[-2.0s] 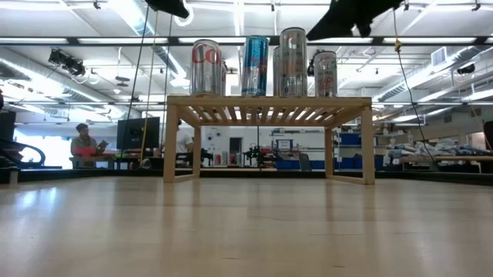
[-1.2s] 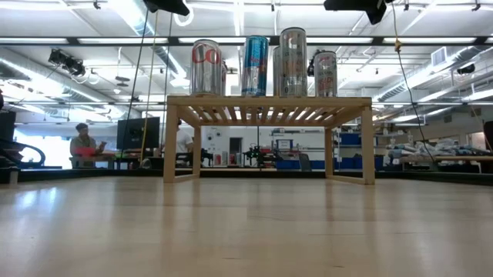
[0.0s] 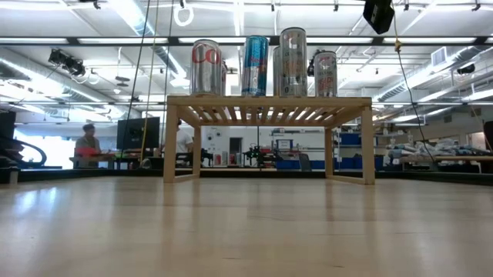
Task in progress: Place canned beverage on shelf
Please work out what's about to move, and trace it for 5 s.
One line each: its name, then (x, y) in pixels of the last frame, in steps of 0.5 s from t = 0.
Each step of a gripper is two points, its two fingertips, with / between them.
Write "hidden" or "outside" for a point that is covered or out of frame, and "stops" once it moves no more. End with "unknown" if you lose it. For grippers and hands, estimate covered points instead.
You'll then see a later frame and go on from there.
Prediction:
robot's right gripper: outside (324, 9)/(324, 9) (325, 5)/(325, 5) (327, 4)/(327, 4) (326, 3)/(326, 4) outside/(329, 0) outside outside (327, 7)/(327, 7) (323, 19)/(323, 20) (324, 16)/(324, 17)

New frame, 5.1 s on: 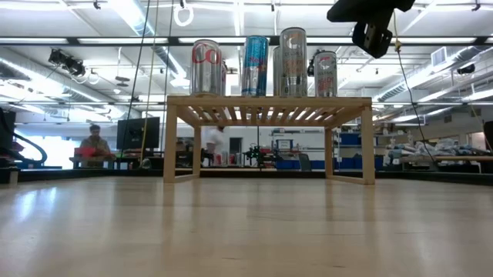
white Celsius Peach Vibe can: hidden hidden hidden (18, 79) (65, 82) (102, 85) (117, 87) (117, 87) (114, 87) (117, 86) (141, 82)
robot's left gripper: outside outside outside (38, 34)/outside (94, 49)/(38, 15) (124, 54)/(75, 29) (136, 60)/(94, 39) (136, 60)/(94, 39) (133, 60)/(90, 38) (132, 58)/(84, 36) (152, 50)/(103, 33)
robot's right gripper: (324, 16)/(324, 17) (321, 9)/(321, 9) (322, 2)/(322, 2) outside outside outside outside outside outside outside outside

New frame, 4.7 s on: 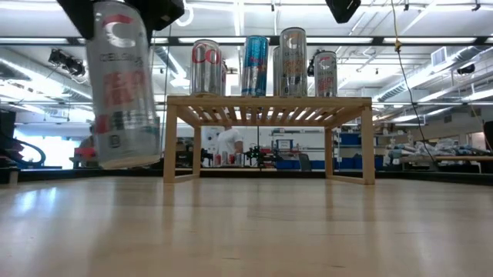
white Celsius Peach Vibe can: (122, 86) (154, 78) (204, 69) (219, 65) (241, 34) (242, 33) (244, 33) (250, 22) (263, 25) (313, 4) (338, 12)
robot's left gripper: (140, 57)/(92, 38) (166, 41)/(116, 26) (206, 38)/(168, 35) (219, 29)/(185, 29) outside/(196, 2) (234, 2)/(201, 3) (236, 2)/(202, 2) (236, 8)/(203, 10) outside (204, 23)/(176, 18) (197, 31)/(170, 24)
robot's right gripper: outside outside outside outside outside/(255, 37) outside/(231, 46) (237, 7)/(231, 43) outside/(235, 33) (255, 11)/(255, 39) outside/(305, 5) outside/(348, 4)

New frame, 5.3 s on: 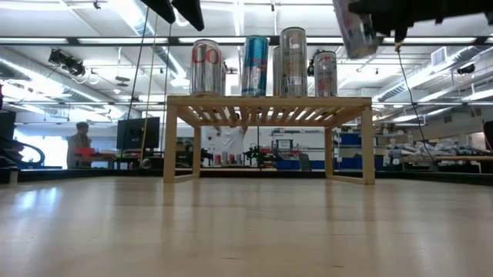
white Celsius Peach Vibe can: (353, 17) (354, 29) (350, 43) (340, 59) (336, 63) stops
robot's left gripper: (199, 29)/(172, 23) (200, 29)/(174, 22) (201, 28)/(174, 22) (201, 28)/(174, 22) (200, 29)/(174, 22) (200, 29)/(174, 22) (200, 29)/(174, 22) (200, 29)/(174, 22) (200, 29)/(175, 22) (202, 33)/(178, 27) (196, 46)/(176, 41)
robot's right gripper: (347, 5)/(351, 18) (352, 24)/(356, 38) (344, 34)/(348, 46) (334, 50)/(339, 61) (329, 59)/(334, 70) (328, 57)/(335, 70) (330, 50)/(337, 65) (339, 31)/(345, 48) (349, 11)/(353, 31) outside/(353, 12) outside

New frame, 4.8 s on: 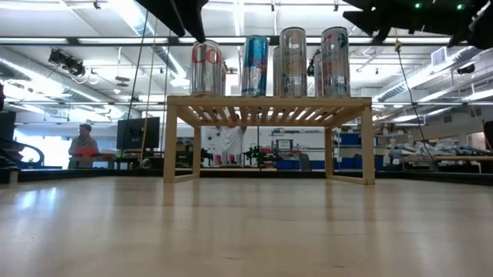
robot's left gripper: (201, 41)/(182, 36) (193, 47)/(173, 42) (194, 47)/(174, 42) (194, 47)/(174, 42) (194, 47)/(174, 42) (194, 47)/(172, 43) (194, 47)/(172, 43) (193, 47)/(172, 43) (193, 47)/(172, 43) (194, 47)/(172, 43) (180, 27)/(158, 5)
robot's right gripper: outside/(342, 11) outside/(343, 11) (327, 22)/(344, 30) (319, 37)/(341, 41) (323, 41)/(344, 43) (328, 36)/(340, 40) (328, 40)/(338, 45) (324, 42)/(333, 48) (326, 50)/(339, 52) (334, 33)/(346, 38) outside/(361, 7)

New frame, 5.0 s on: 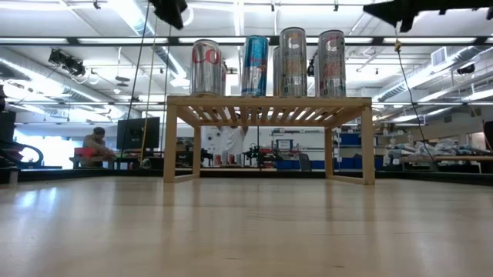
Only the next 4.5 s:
robot's left gripper: (180, 27)/(158, 5) outside outside outside (146, 15)/outside (139, 54)/(115, 36) (127, 92)/(96, 79) (121, 99)/(87, 87) (118, 102)/(84, 88) (117, 105)/(83, 90)
robot's right gripper: outside/(361, 7) outside outside outside outside/(377, 18) (396, 6)/(373, 36) (399, 8)/(374, 38) (398, 13)/(373, 43) stops

